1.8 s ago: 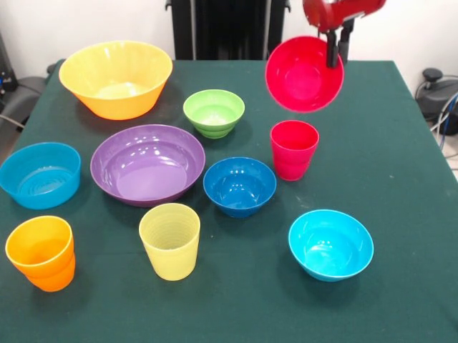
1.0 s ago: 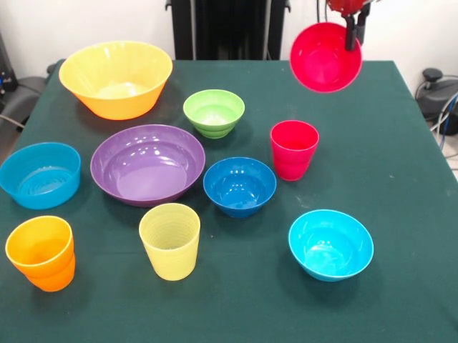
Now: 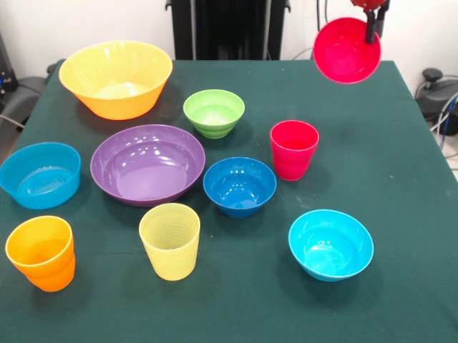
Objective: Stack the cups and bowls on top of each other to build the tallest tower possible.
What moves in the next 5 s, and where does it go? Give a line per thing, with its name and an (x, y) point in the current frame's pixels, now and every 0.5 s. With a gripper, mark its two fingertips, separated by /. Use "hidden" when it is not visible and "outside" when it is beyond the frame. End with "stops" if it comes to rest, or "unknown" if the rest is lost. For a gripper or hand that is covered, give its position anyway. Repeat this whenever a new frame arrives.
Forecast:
red bowl: (347, 50) (359, 46) (358, 48) (358, 57) (351, 69) (344, 79) (338, 80) (338, 81) (340, 83) stops
gripper: (378, 40)/(378, 40) (389, 37)/(389, 37) (388, 37)/(388, 37) (387, 48)/(387, 48) (378, 60)/(378, 60) (371, 70)/(371, 70) (365, 73)/(365, 73) (364, 73)/(363, 73) (371, 69)/(354, 77) (373, 66)/(356, 73) (369, 27)/(347, 32)

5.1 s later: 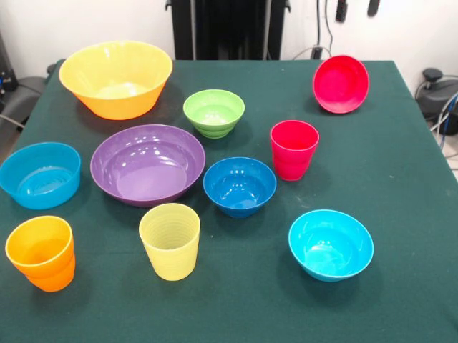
gripper: (371, 18)/(348, 23) outside (386, 23)/(363, 30) (367, 60)/(345, 67) (361, 65)/(339, 73) (363, 66)/(340, 74) (367, 73)/(345, 82) (361, 89)/(338, 98) (347, 102)/(324, 111) (327, 107)/(303, 115) (315, 108)/(291, 116)

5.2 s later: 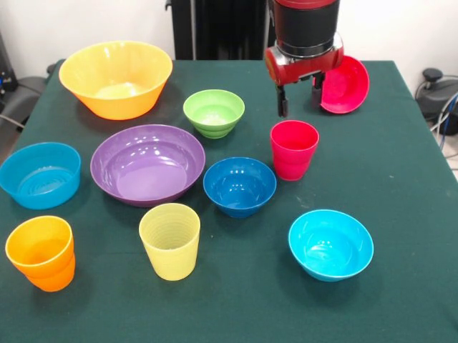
gripper: (315, 105)/(291, 113) (317, 92)/(293, 99) (339, 94)/(316, 102) (356, 99)/(334, 108) (357, 104)/(335, 113) (361, 120)/(339, 130) (357, 122)/(334, 131) (349, 119)/(326, 128) (347, 118)/(323, 127) (348, 130)/(324, 138) (352, 137)/(328, 146)

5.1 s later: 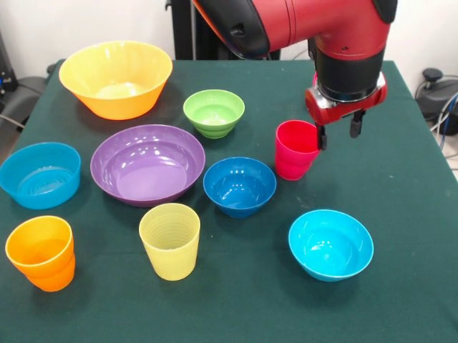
gripper: (353, 137)/(330, 146) (360, 138)/(336, 148) (360, 137)/(336, 147) (352, 132)/(327, 142) (343, 134)/(318, 143) (321, 137)/(296, 145) (306, 139)/(281, 147) (305, 131)/(280, 139) (305, 113)/(281, 121) (312, 112)/(289, 121) (328, 121)/(306, 131)

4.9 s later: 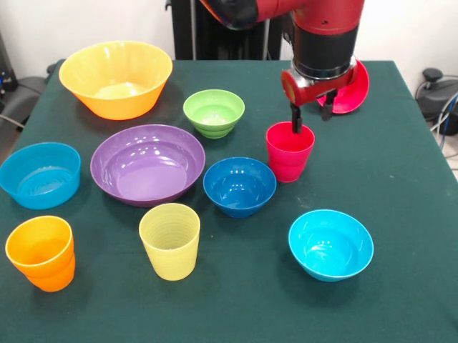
red cup: (289, 151) (293, 149) (300, 144) (302, 144) (303, 144) (302, 144) (301, 144) (298, 147) (296, 125) (300, 109) (322, 95)
gripper: (324, 120)/(303, 129) (331, 125)/(311, 135) (332, 131)/(312, 141) (334, 135)/(314, 145) (334, 135)/(314, 145) (329, 139)/(321, 143) (328, 139)/(321, 143) (320, 138)/(320, 138) (319, 112)/(319, 112) (321, 96)/(321, 96) (345, 79)/(345, 79)

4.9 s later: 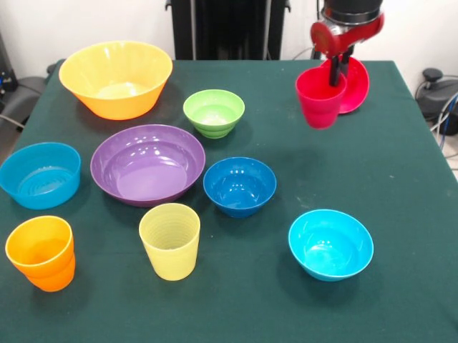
red bowl: (341, 84) (341, 84) (341, 84) (341, 84) (341, 84) (340, 83) (343, 77) (352, 73) (347, 72) (349, 77) (351, 77)
red cup: (321, 96) (334, 81) (341, 67) (341, 61) (342, 58) (348, 54) (356, 53) (356, 55) (349, 56) stops
gripper: (338, 84)/(338, 84) (358, 65)/(358, 65) (359, 54)/(359, 54) (359, 48)/(359, 48) (359, 45)/(359, 45) (365, 41)/(365, 41) (372, 39)/(372, 39) (371, 42)/(371, 42) (365, 45)/(365, 45) (362, 47)/(362, 47) (366, 46)/(366, 46)

